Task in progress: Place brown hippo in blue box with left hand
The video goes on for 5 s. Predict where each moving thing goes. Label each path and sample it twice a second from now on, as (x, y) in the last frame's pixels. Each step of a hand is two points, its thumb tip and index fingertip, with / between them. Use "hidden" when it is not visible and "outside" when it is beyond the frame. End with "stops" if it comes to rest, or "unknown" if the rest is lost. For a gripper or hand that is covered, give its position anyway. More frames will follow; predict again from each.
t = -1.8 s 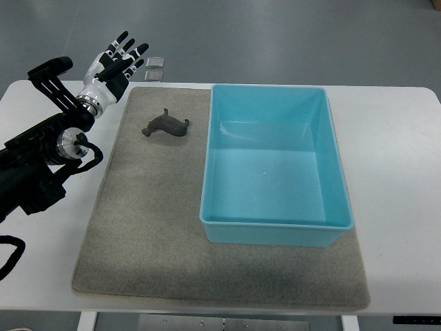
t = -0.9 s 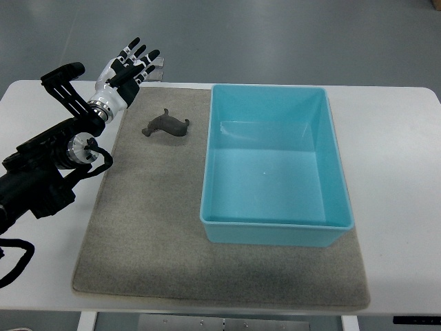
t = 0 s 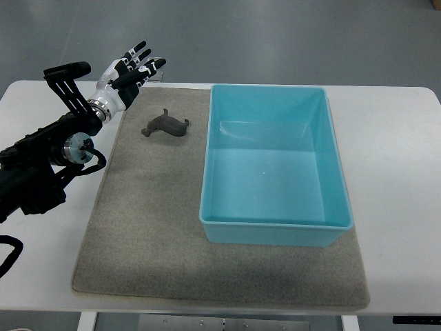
black and white robot hand: (164, 61)/(145, 42) (169, 75)/(151, 45) (176, 90)/(166, 53) (183, 106)/(180, 61) (180, 124)/(191, 75) (170, 137)/(192, 92) (159, 140)/(188, 99) (156, 144)/(186, 105) (158, 147)/(187, 107) (161, 149)/(191, 109) (163, 151)/(194, 111)

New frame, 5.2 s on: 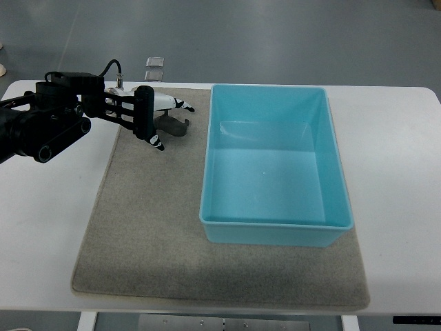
brown toy hippo: (166, 124) (166, 124) (166, 126) (169, 117) (172, 109) (188, 97) (214, 91) (227, 92) (245, 106) (258, 117) (260, 133)
black and white robot hand: (163, 150)/(194, 110) (162, 149)/(192, 114) (165, 142)/(187, 125) (170, 132)/(188, 116) (174, 121)/(189, 106) (189, 109)/(203, 93) (213, 103)/(229, 88) (226, 105)/(243, 90) (243, 119)/(262, 103) (255, 129)/(276, 114) (256, 136)/(282, 116)

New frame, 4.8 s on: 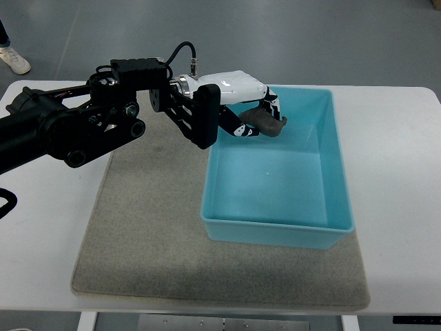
brown toy hippo: (261, 121) (258, 152) stops
black and white robot hand: (258, 133)/(279, 119) (252, 140)/(286, 113) (248, 128)/(281, 97) (224, 88)/(248, 51) (198, 66)/(205, 18) (174, 42)/(168, 0) (153, 16)/(138, 0) (146, 3)/(127, 0) (149, 7)/(133, 1) (145, 12)/(133, 2) (141, 16)/(128, 6)

